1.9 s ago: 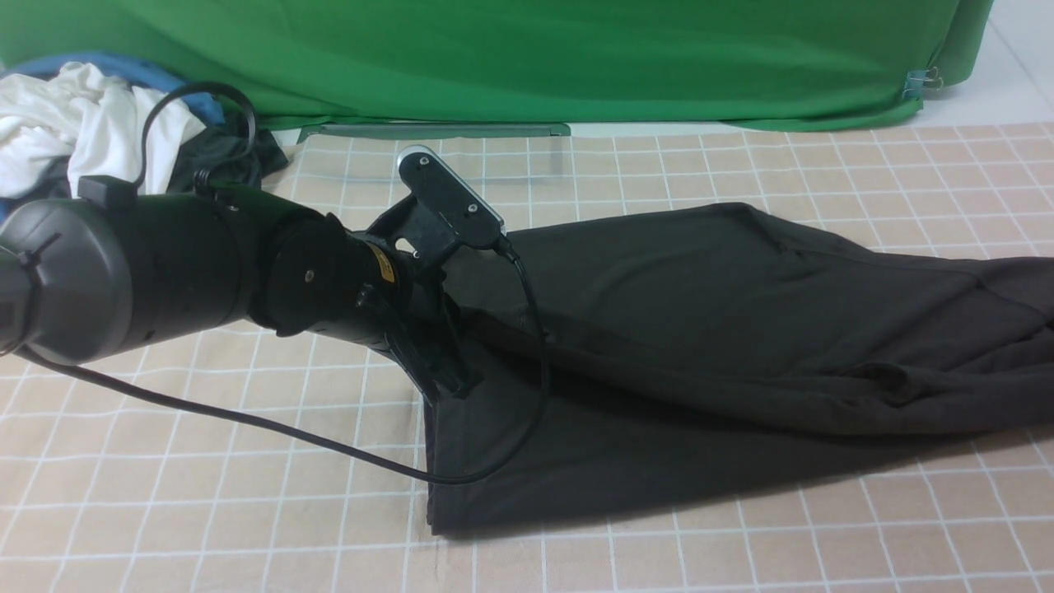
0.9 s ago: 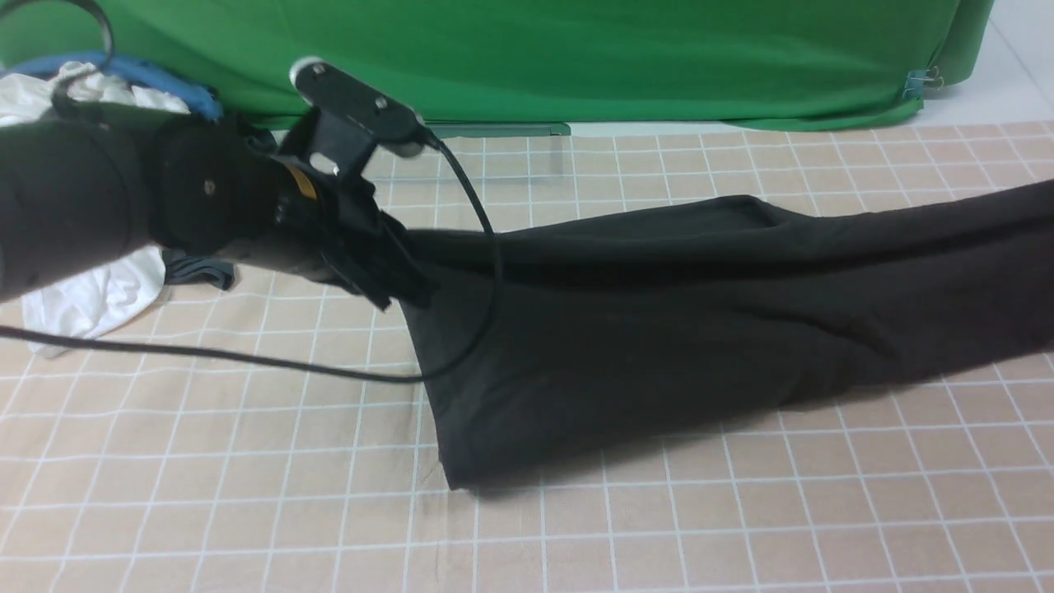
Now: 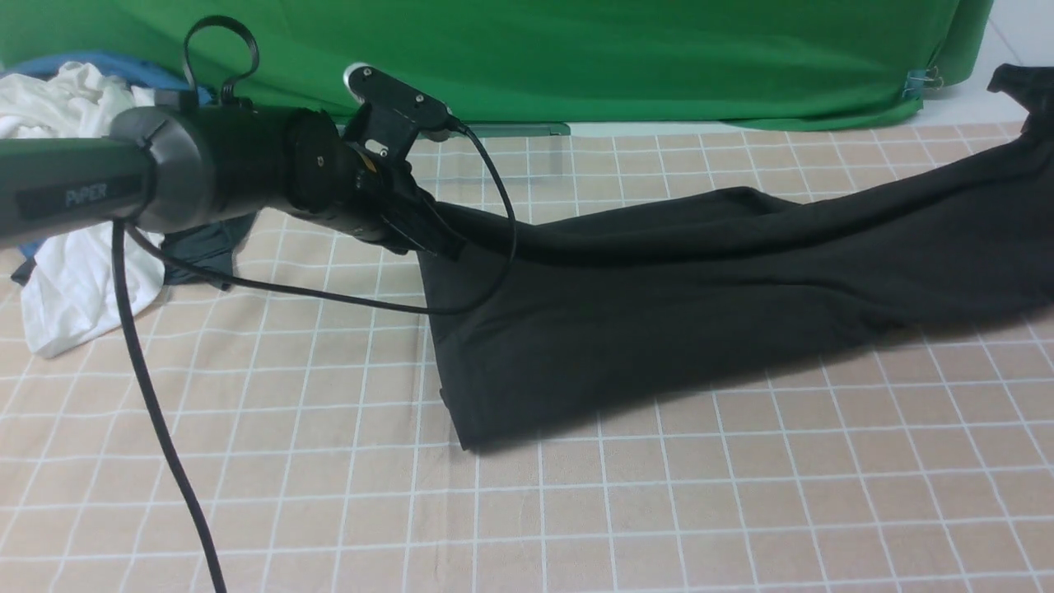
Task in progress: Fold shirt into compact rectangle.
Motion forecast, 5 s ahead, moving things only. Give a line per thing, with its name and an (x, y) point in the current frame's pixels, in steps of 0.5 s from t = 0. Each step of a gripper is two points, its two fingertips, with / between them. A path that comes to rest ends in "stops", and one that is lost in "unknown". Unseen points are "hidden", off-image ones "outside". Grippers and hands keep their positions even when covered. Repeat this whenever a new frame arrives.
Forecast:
robot's left gripper: (422, 218)/(425, 220) (433, 196)/(435, 198) (424, 215)/(439, 218) (357, 100)/(424, 91) (355, 99)/(424, 89) (357, 87)/(425, 75) (357, 86)/(425, 76) (365, 161)/(433, 148) (441, 312)/(495, 282) (432, 339)/(493, 307) (449, 339)/(508, 303)
robot's right gripper: (1031, 135)/(1041, 139) (1022, 131)/(1037, 138) (1022, 143)/(1044, 156) outside outside outside outside outside stops

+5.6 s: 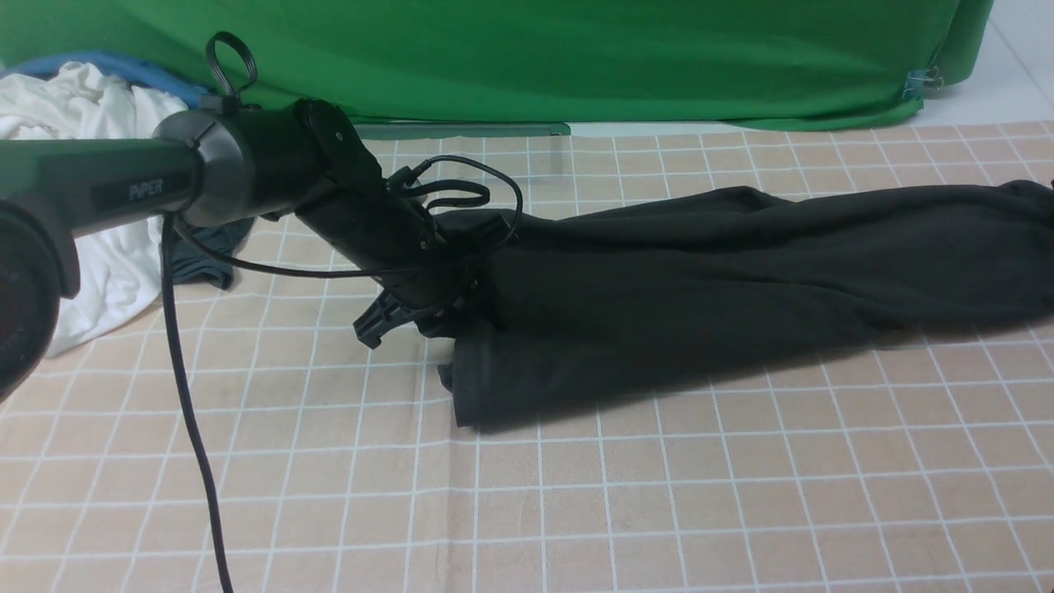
dark gray shirt: (711, 293) (709, 299) (688, 310) (652, 346) (621, 387) (587, 436) (580, 453) stops
robot's left gripper: (486, 333)/(499, 324) (478, 331)/(482, 328) (418, 322)/(422, 320) (360, 371)/(364, 370) (306, 431)/(312, 430) (222, 465)/(227, 465) (237, 458)/(242, 457) (194, 358)/(260, 352) (216, 374)/(287, 365) (249, 453)/(290, 447) (227, 431)/(275, 424)
robot's right gripper: outside outside outside outside outside outside outside outside (1014, 311)/outside (977, 300)/(1020, 292) (975, 298)/(1019, 290)

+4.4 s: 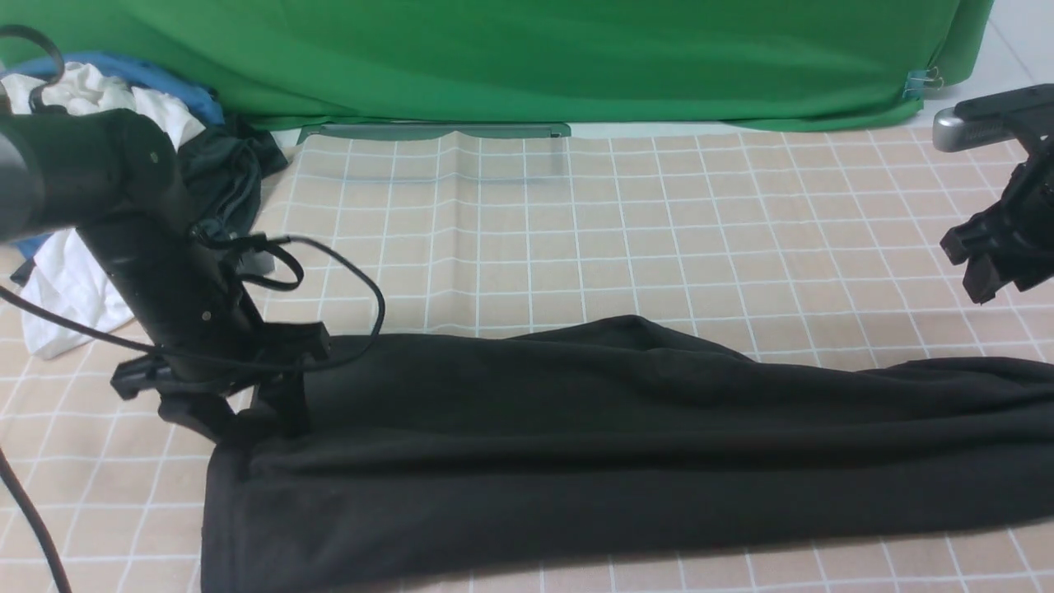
dark gray shirt: (585, 451) (585, 453) (585, 453) (585, 451) (579, 437) (576, 432) (576, 432) (576, 432) (582, 429) (591, 424) (599, 420)
robot's left gripper: (246, 436)/(296, 429) (237, 464)/(278, 457) (242, 378)/(300, 370) (278, 378)/(282, 377) (273, 307)/(278, 306) (241, 288)/(281, 282) (211, 212)/(285, 200) (222, 215)/(295, 199) stops
robot's right gripper: (977, 300)/(1021, 292) (976, 298)/(1020, 291) (972, 296)/(1016, 289) (968, 294)/(1011, 288) (964, 285)/(1008, 278) (967, 368)/(1018, 357) (902, 376)/(935, 354) (921, 400)/(943, 370) (895, 416)/(904, 396) (873, 352)/(875, 348) (862, 302)/(892, 266)

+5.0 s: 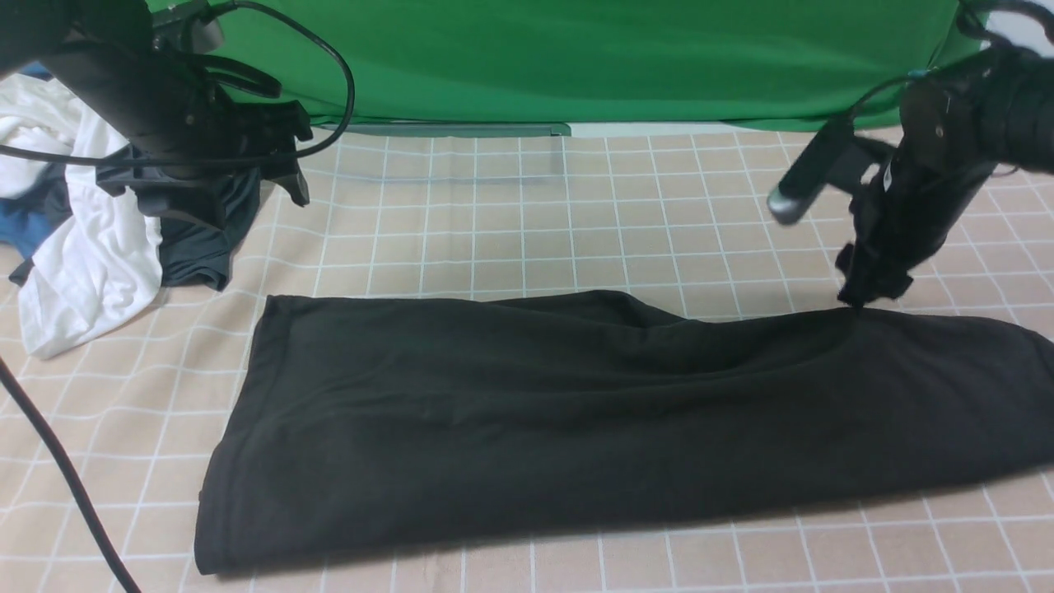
dark gray shirt: (599, 420) (599, 420) (599, 420) (601, 417) (603, 415) (603, 415) (603, 415) (603, 415) (603, 415) (609, 415) (652, 410)
robot's left gripper: (224, 208)/(296, 192) (217, 193)/(289, 177) (219, 194)/(287, 178) (219, 194)/(287, 178) (219, 194)/(287, 179) (202, 182)/(253, 172) (243, 351)/(245, 351) (245, 357)/(262, 352) (235, 346)/(281, 333) (237, 335)/(283, 323) (232, 327)/(278, 315)
robot's right gripper: (862, 302)/(892, 266) (726, 294)/(758, 254) (669, 362)/(686, 321) (678, 331)/(680, 327) (660, 283)/(677, 257) (779, 133)/(782, 130) (1047, 264)/outside (1032, 351)/outside (1015, 406)/outside (1016, 409)/(1029, 407) outside

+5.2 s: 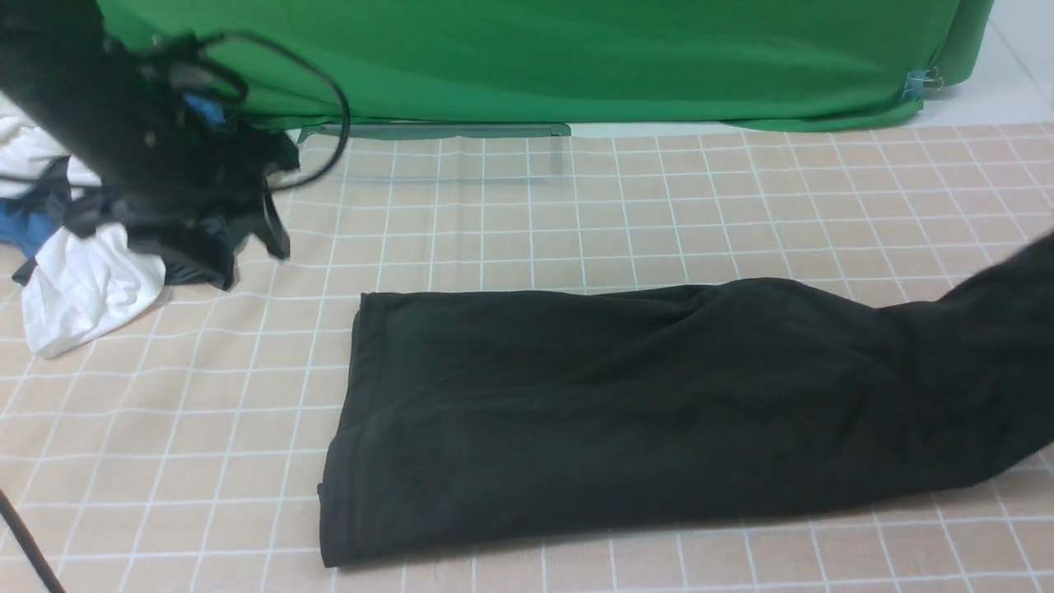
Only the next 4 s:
dark gray shirt: (679, 407) (631, 402) (572, 407) (539, 414) (534, 418) (528, 422) stops
robot's left gripper: (228, 259)/(275, 246) (232, 180)/(279, 168) (234, 180)/(280, 169) (234, 180)/(280, 169) (235, 179)/(281, 168) (231, 151)/(277, 140) (218, 77)/(266, 63) (215, 71)/(264, 57) (212, 137)/(259, 121)
robot's right gripper: outside (737, 231)/(750, 230) (507, 301)/(520, 300) (406, 347)/(421, 346) (341, 355)/(369, 354) (389, 350)/(436, 342) (364, 459)/(368, 457) (409, 365)/(413, 362) (706, 364)/(709, 362)

